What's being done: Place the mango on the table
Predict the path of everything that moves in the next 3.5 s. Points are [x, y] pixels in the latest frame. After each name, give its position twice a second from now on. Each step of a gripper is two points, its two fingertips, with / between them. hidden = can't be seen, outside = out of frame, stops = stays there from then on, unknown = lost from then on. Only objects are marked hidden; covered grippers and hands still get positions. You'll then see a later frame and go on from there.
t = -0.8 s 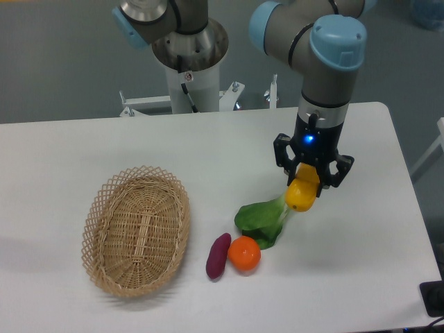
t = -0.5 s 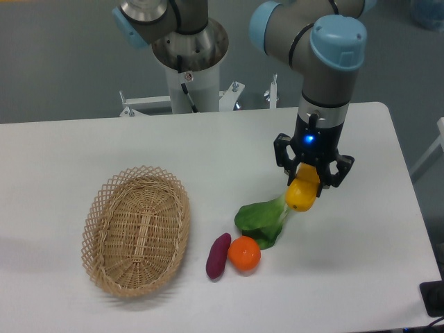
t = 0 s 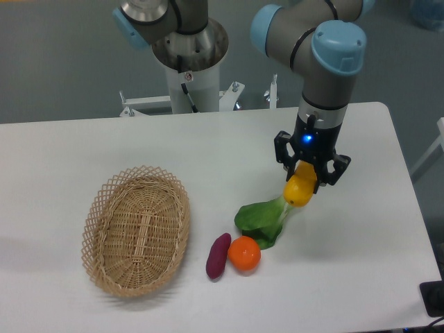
yellow mango: [301, 182] [296, 183] [307, 181] [319, 179] [328, 176] [329, 176] stops
black two-finger gripper: [289, 179]/[316, 190] [286, 178]/[310, 191] [299, 175]/[321, 189] [313, 172]/[332, 186] [322, 168]/[339, 183] [324, 164]/[343, 182] [323, 160]/[350, 184] [334, 161]/[366, 185]

